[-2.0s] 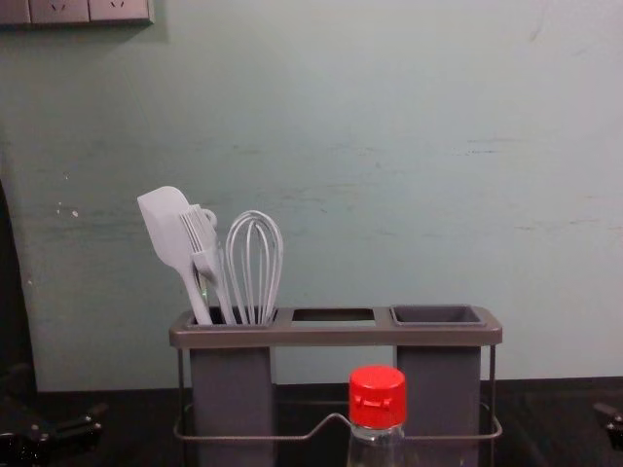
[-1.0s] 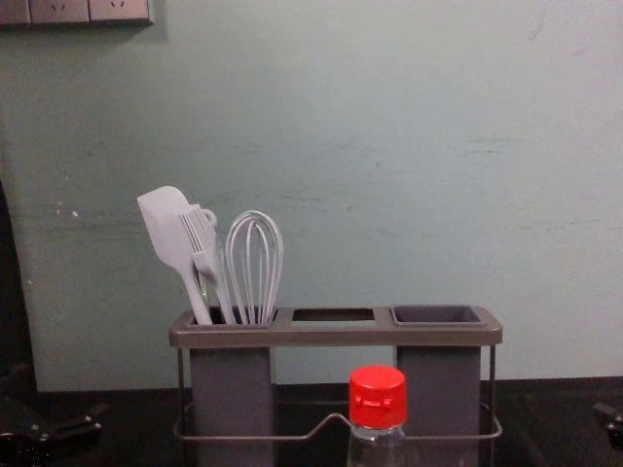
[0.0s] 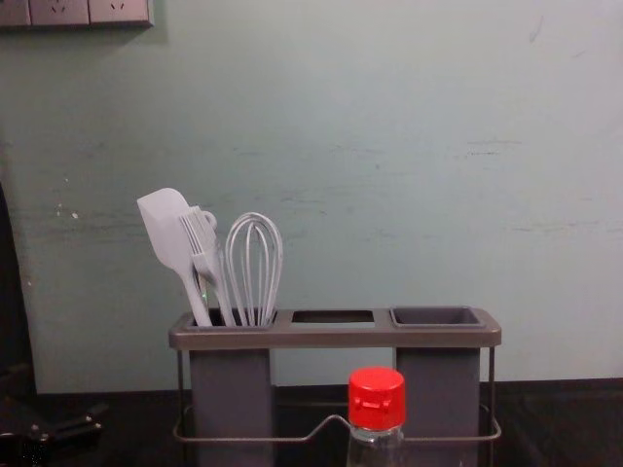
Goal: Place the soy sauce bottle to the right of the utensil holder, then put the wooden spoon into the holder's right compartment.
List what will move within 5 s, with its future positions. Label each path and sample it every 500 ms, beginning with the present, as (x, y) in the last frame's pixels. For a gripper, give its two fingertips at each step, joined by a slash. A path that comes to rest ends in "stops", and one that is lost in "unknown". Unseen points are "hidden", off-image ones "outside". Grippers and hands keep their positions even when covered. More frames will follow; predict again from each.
soy sauce bottle with red cap: (377, 420) (377, 420) (377, 420) (377, 420) (380, 419) (387, 416) (395, 413) (430, 408) (507, 400) (584, 392) (592, 386)
robot's right gripper: outside (529, 435)/(558, 366) (423, 444)/(455, 372) (340, 428)/(382, 365) (317, 424)/(362, 364) (324, 412)/(356, 370) (334, 401)/(352, 378) (400, 352)/(416, 329) outside (621, 313)/outside (550, 310)/(568, 297)

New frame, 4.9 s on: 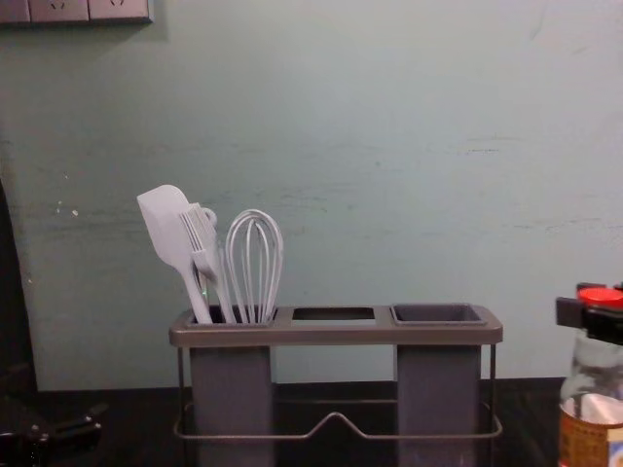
soy sauce bottle with red cap: (597, 385) (573, 387) (564, 391) stops
robot's right gripper: (558, 310)/(575, 297) (532, 310)/(550, 297) (528, 318)/(545, 306) (522, 320)/(550, 301) (516, 326)/(560, 295) (544, 266)/(595, 228) (513, 242)/(567, 197) outside/(511, 420) outside outside outside

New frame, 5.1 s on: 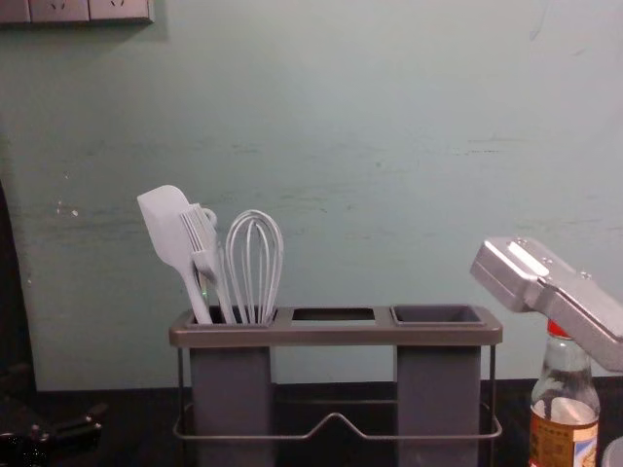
wooden spoon: hidden hidden hidden hidden hidden (532, 329) (502, 255) (452, 131) (417, 166) (405, 197) (418, 204)
robot's right gripper: outside outside outside outside outside (410, 368)/(470, 343) (429, 89)/(491, 78) (377, 41)/(438, 34) (342, 89)/(400, 74) (332, 128)/(388, 112) (365, 123)/(421, 111)

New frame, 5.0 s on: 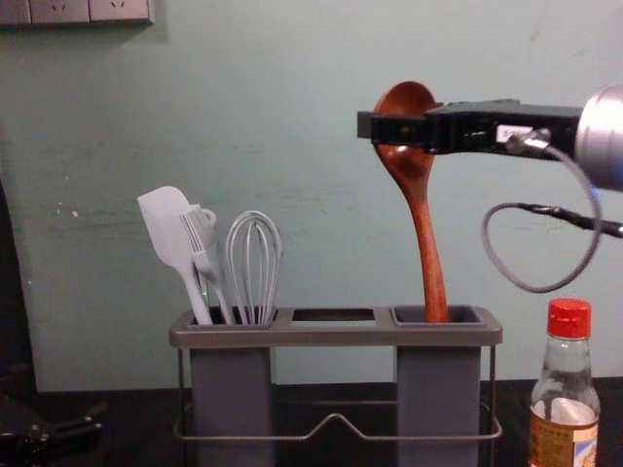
wooden spoon: (418, 204) (442, 226) (447, 287) (457, 299) (466, 311) (470, 316) stops
robot's right gripper: (365, 123)/(421, 111) (406, 143)/(461, 132) (411, 210)/(466, 194) (412, 238)/(468, 220) (408, 238)/(474, 216) (408, 237)/(474, 214) (422, 200)/(494, 178) (494, 155)/(578, 131) (593, 160)/outside (618, 242)/outside (598, 315)/outside

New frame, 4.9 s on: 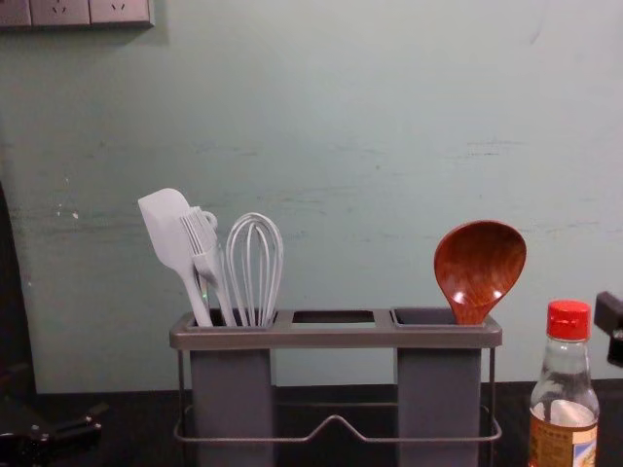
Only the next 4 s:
robot's right gripper: (602, 307)/outside (595, 328)/outside stops

